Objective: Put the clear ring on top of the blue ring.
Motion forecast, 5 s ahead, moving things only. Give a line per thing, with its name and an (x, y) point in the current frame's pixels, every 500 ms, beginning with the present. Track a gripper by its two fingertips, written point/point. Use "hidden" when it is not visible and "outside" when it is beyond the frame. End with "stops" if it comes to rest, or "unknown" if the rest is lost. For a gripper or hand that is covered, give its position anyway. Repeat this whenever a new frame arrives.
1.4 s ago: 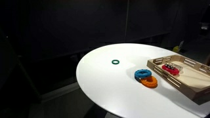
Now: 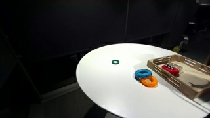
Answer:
clear ring: (176, 67) (176, 67) (176, 67) (176, 67) (176, 68) (177, 67) (177, 66) (177, 66) (178, 66) (179, 66) (180, 67)
gripper: (199, 40)/(187, 44) (191, 47)/(180, 51) (190, 49)/(178, 52) (184, 54)/(172, 56) (183, 61)/(171, 63) (182, 64)/(172, 66) (176, 64)/(173, 64) (175, 63)/(174, 64) (180, 63)/(171, 64) (183, 65)/(171, 67) (179, 67)/(173, 68)

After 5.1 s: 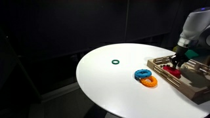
clear ring: (180, 67) (179, 62) (176, 57) (171, 53) (170, 52) (166, 55) (155, 60) (148, 64) (142, 68) (140, 70) (130, 68)
gripper: (179, 67)/(174, 68) (177, 64)/(173, 65) (172, 57)/(168, 57) (167, 52)/(163, 52) (167, 52)/(163, 52) (163, 54)/(160, 55) (152, 59)/(148, 59) (141, 63)/(138, 63) (140, 68)/(137, 68) (144, 68)/(137, 69) (148, 58)/(138, 60)

